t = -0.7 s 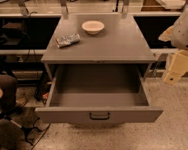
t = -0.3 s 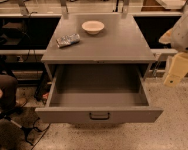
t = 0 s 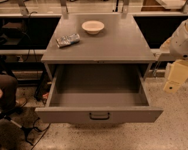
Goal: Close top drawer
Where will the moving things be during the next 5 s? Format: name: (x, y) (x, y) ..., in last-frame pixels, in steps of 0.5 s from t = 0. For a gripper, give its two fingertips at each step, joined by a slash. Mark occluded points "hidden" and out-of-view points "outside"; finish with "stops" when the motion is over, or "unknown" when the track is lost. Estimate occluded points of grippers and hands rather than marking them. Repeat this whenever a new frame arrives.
gray drawer with black handle: (99, 94) (99, 94) (99, 94) (99, 94) (99, 94) (99, 94) (99, 94) (99, 94) (99, 91) (99, 89) (99, 88)
robot gripper with yellow fingers: (167, 96)/(164, 91) (168, 121)/(163, 117) (167, 132)/(162, 127) (166, 134)/(161, 130) (165, 137)/(160, 133) (162, 137)/(156, 132) (152, 134)/(147, 130) (140, 130)/(136, 126) (134, 127)/(130, 122) (131, 123)/(127, 120) (129, 116)/(125, 112)

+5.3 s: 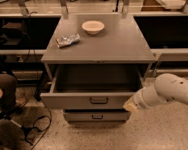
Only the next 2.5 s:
gray drawer with black handle: (98, 86) (98, 83) (98, 80) (97, 77) stops
robot gripper with yellow fingers: (127, 110)/(123, 106) (124, 101)/(120, 97) (121, 92)/(118, 88) (119, 85)/(116, 82) stops

